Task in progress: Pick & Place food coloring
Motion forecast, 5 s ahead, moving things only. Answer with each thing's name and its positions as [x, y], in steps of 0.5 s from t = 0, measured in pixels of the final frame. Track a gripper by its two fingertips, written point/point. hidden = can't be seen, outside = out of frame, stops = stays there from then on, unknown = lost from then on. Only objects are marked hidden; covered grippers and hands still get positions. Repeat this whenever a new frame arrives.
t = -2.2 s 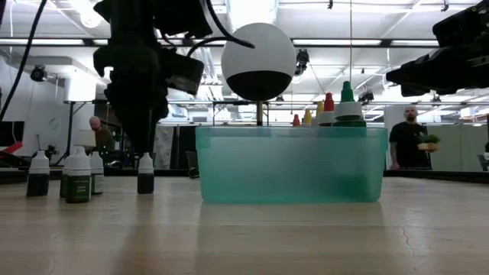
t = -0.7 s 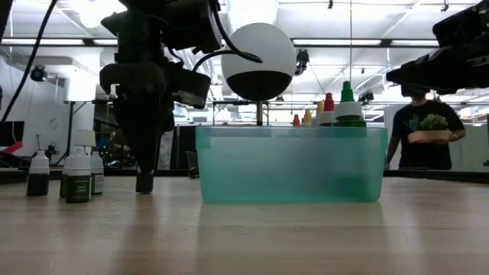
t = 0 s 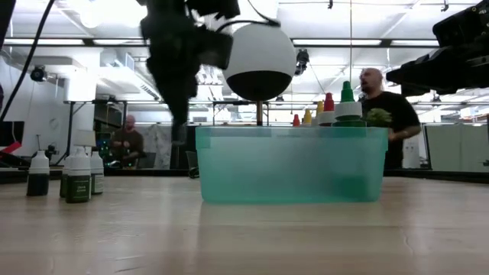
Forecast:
small dark food coloring bottle with white cap: [180, 125] [225, 108] [231, 130] hidden hidden hidden hidden hidden hidden hidden hidden
robot's left gripper: [185, 127]/[185, 126] [230, 110]/[230, 108] [233, 128]/[232, 127] [233, 153]/[232, 153] [240, 159]/[238, 159] [242, 161]/[238, 162] [242, 165]/[237, 166] [238, 171]/[234, 172] [240, 170]/[233, 172] [243, 163]/[236, 165] [244, 151]/[237, 152]

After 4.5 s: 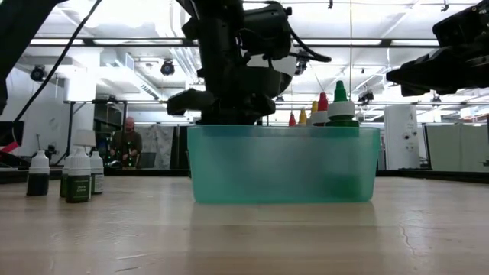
robot's left gripper: [243, 163]/[236, 165] [244, 151]/[237, 152] [242, 112]/[236, 112] [221, 99]/[216, 98] [193, 97]/[184, 94] [176, 110]/[159, 106] [157, 95]/[134, 89] [120, 89]/[88, 82] [81, 97]/[40, 92] [76, 119]/[34, 116] [70, 126]/[28, 124]

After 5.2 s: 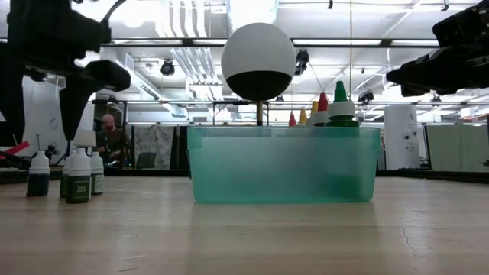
small blue food coloring bottle with white cap: [39, 174] [39, 174] [38, 174] [36, 174] [42, 161] [59, 128] [120, 106] [195, 107] [235, 114] [250, 121] [266, 128]
robot's left gripper: [68, 135]/[25, 134] [65, 155]/[22, 157] [63, 171]/[19, 175] [59, 173]/[22, 176] [42, 174]/[32, 175] [55, 137]/[46, 137] [126, 98]/[119, 97] [206, 104]/[201, 103] [248, 119]/[244, 119] [266, 124]/[263, 124] [268, 122]/[264, 123]

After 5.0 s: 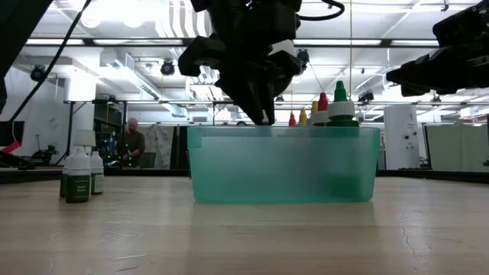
robot's left gripper: [268, 122]/[264, 123] [273, 152]/[268, 153] [270, 163]/[266, 164] [264, 165]/[260, 166] [264, 165]/[259, 166] [265, 165]/[261, 166] [262, 161]/[258, 161] [260, 150]/[256, 151] [253, 155]/[248, 156] [258, 167]/[253, 168] [254, 173]/[249, 174]

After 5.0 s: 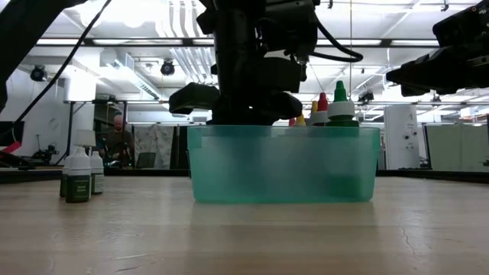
robot's left gripper: [254, 173]/[249, 174] [258, 172]/[245, 175] [260, 156]/[247, 159] [246, 131]/[233, 132] [237, 101]/[226, 101] [231, 87]/[231, 87] [218, 41]/[218, 41] [157, 45]/[157, 45] [111, 35]/[111, 35] [63, 48]/[63, 48] [63, 81]/[63, 81]

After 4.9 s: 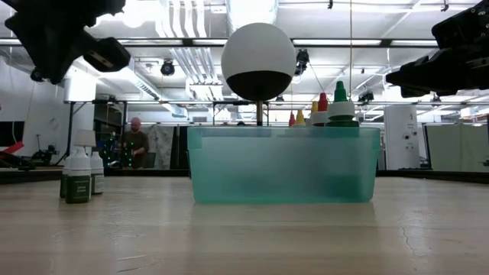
robot's left gripper: [55, 77]/[55, 77] [96, 80]/[96, 80] [104, 106]/[105, 106] [104, 117]/[118, 113] [100, 129]/[118, 126] [110, 150]/[129, 148] [93, 158]/[110, 157] [88, 166]/[105, 166] [90, 172]/[108, 172] [89, 174]/[103, 174] [93, 174]/[100, 174]

